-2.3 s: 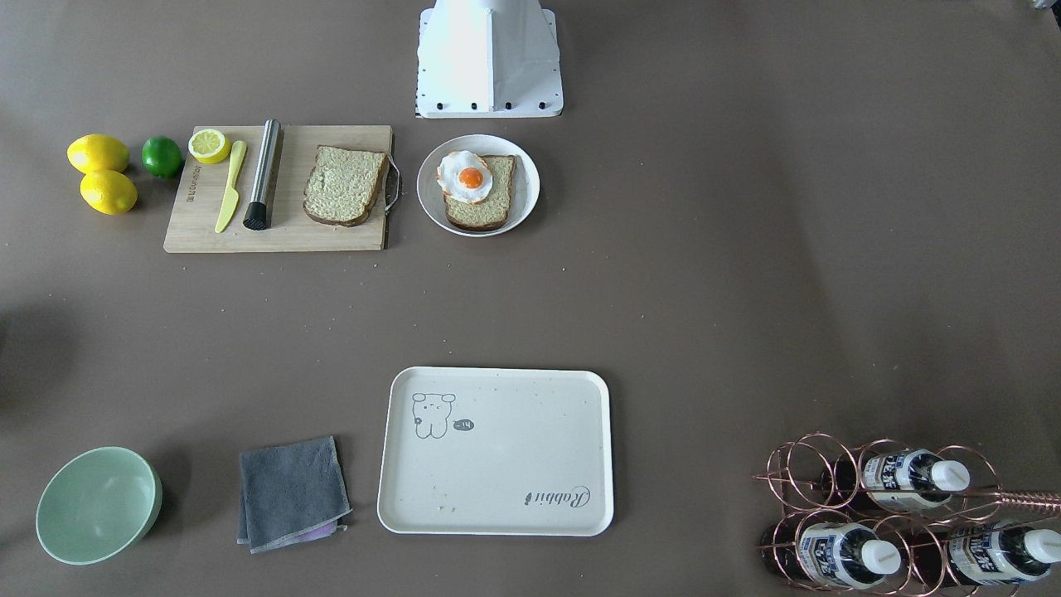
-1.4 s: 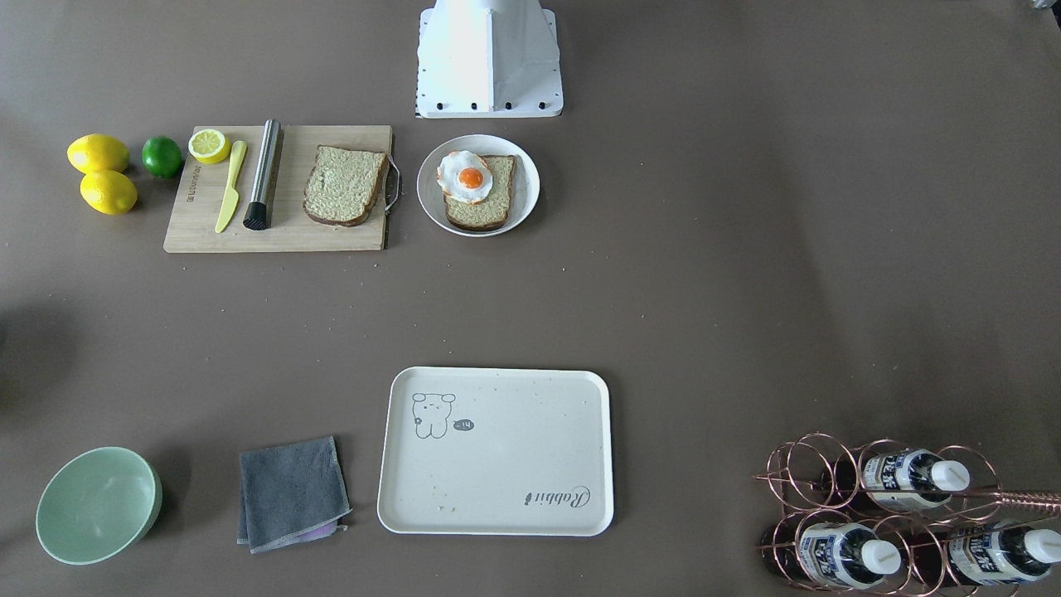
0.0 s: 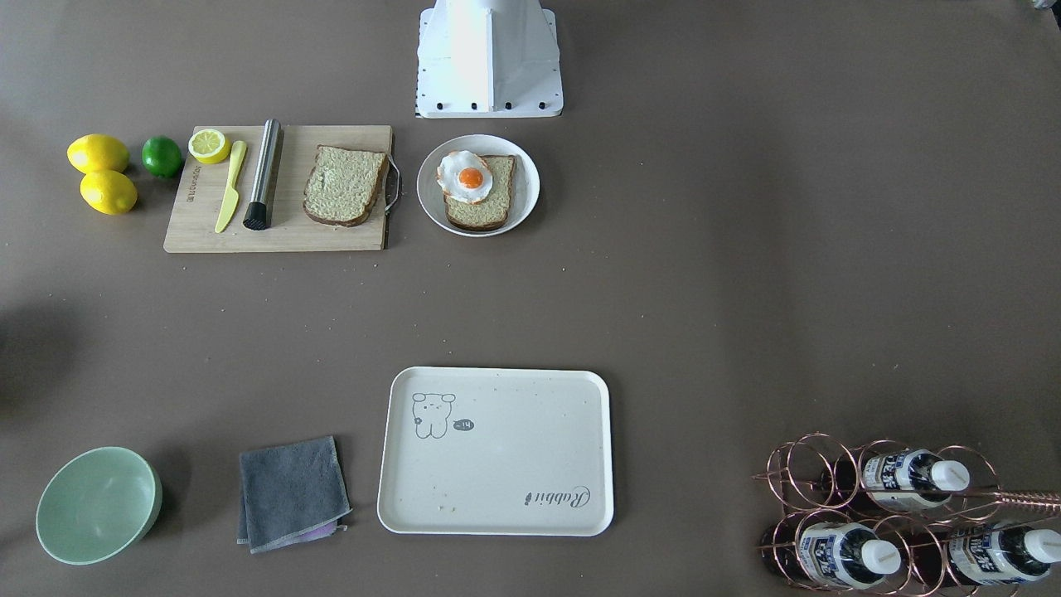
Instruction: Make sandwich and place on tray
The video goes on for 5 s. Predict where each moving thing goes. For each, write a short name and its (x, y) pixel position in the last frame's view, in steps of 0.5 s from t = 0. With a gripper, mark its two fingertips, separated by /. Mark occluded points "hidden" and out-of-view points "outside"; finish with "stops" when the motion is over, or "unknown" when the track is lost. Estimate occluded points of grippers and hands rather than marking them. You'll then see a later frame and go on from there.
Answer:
robot's left gripper: outside outside outside/(1016, 265) (917, 276)/(853, 259) (773, 261)/(713, 248) (702, 250)/(644, 237) (692, 248)/(634, 235) (687, 246)/(630, 232) stops
robot's right gripper: outside outside outside (11, 190)/outside (189, 208)/(127, 214) (281, 181)/(230, 185) (319, 163)/(278, 165) (335, 159)/(301, 161) (337, 159)/(306, 161) (332, 160)/(315, 161) (327, 158)/(325, 158)

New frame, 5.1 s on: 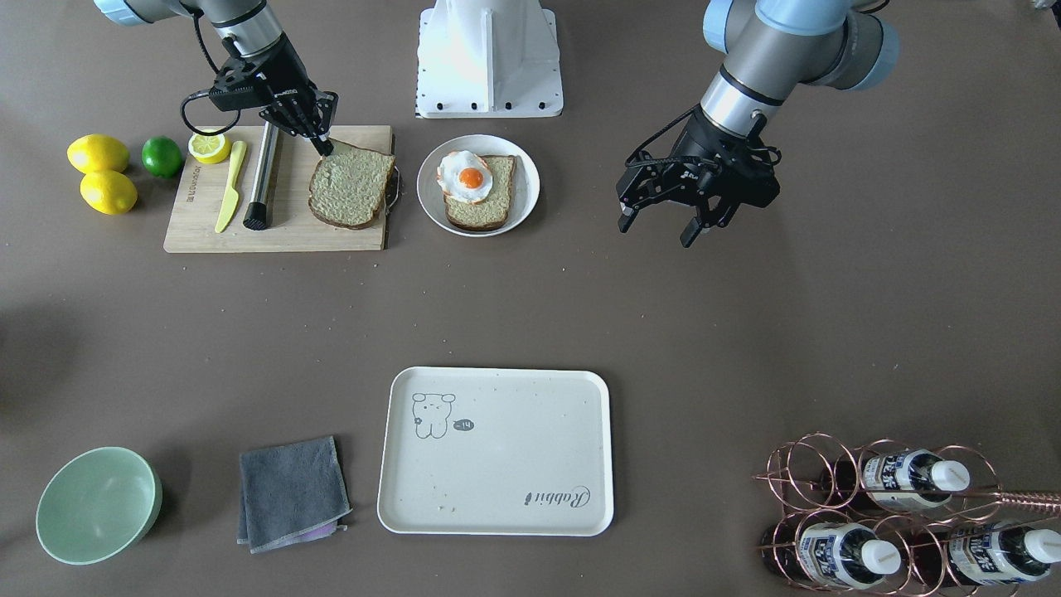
plain bread slice: (351, 184) (393, 176) (434, 168) (459, 166) (472, 169) (480, 174) stops
robot's left gripper: (680, 246)/(622, 231) (679, 245)/(621, 231) (676, 245)/(619, 230) (676, 246)/(619, 231) (676, 246)/(619, 232) (675, 246)/(618, 232) (670, 247)/(612, 232) (666, 246)/(609, 231) (663, 245)/(606, 229) (650, 233)/(594, 220) (627, 220)/(574, 211)
robot's right gripper: (328, 154)/(327, 154) (346, 132)/(345, 132) (410, 129)/(409, 129) (441, 135)/(440, 135) (453, 137)/(452, 137) (459, 143)/(457, 144) (457, 149)/(456, 149) (454, 151)/(453, 151) (462, 152)/(435, 161) (403, 193)/(348, 202) (281, 239)/(211, 246)

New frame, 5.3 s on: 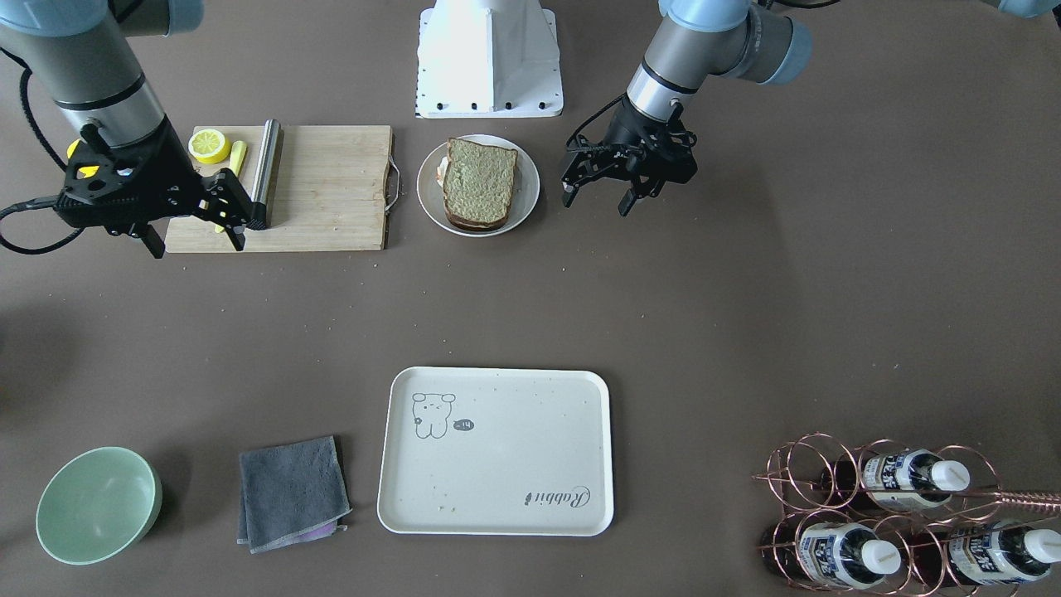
plain bread slice: (479, 181) (479, 181) (479, 181) (478, 181) (474, 184) (469, 186) (470, 210) (475, 252) (481, 298) (484, 361) (487, 424)
round white plate: (477, 186) (477, 186) (477, 186) (476, 186) (473, 188) (469, 190) (470, 213) (476, 255) (483, 301) (485, 361) (488, 420)
plain bread slice: (479, 192) (479, 192) (479, 192) (478, 193) (474, 195) (471, 197) (471, 220) (477, 262) (483, 308) (487, 367) (490, 427)
fried egg: (464, 176) (464, 176) (464, 176) (463, 176) (459, 178) (456, 180) (455, 202) (460, 243) (466, 288) (468, 348) (470, 408)
robot's left gripper: (609, 210)/(558, 201) (575, 185)/(533, 178) (548, 176)/(530, 173) (541, 181)/(526, 179) (538, 188)/(528, 187) (529, 190)/(527, 190) (533, 214)/(531, 214) (542, 262)/(541, 262) (562, 346)/(560, 346) (567, 421)/(565, 421) (561, 436)/(558, 436)
robot's right gripper: (189, 253)/(109, 261) outside outside outside outside outside outside outside outside stops

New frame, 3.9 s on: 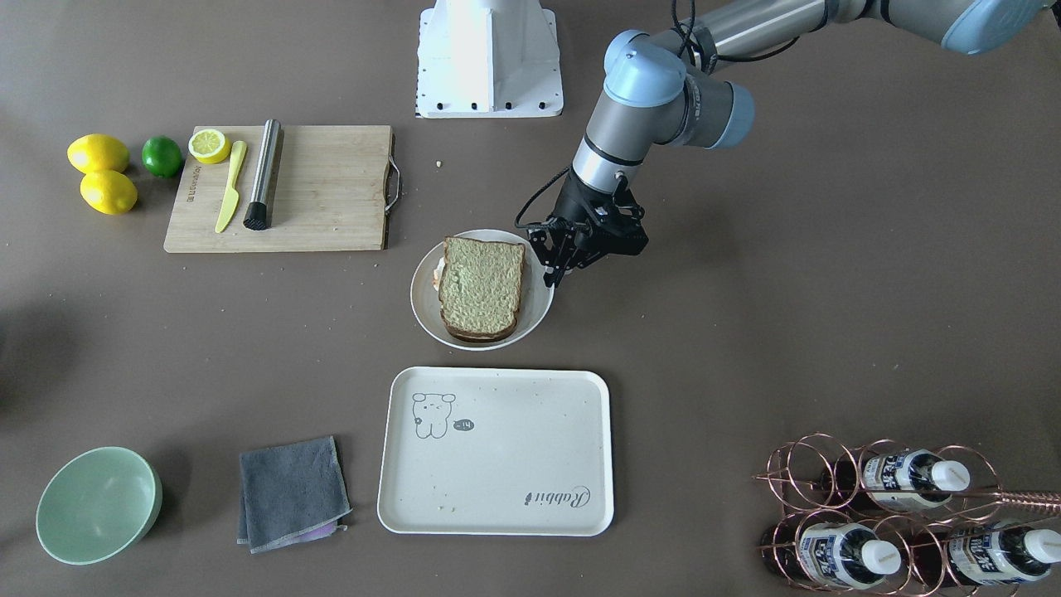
plain bread slice: (481, 287) (484, 349) (487, 412) (489, 456) stops
round white plate: (482, 290) (485, 350) (487, 409) (489, 451) stops
plain bread slice: (482, 297) (486, 356) (490, 416) (492, 458) stops
fried egg: (466, 277) (468, 337) (469, 397) (471, 439) stops
robot's left gripper: (559, 328)/(557, 328) (566, 411)/(564, 411) (561, 436)/(559, 436) (580, 432)/(536, 431) (620, 389)/(558, 384) (750, 322)/(688, 312) (966, 277)/(897, 263) outside/(1053, 236) outside outside outside

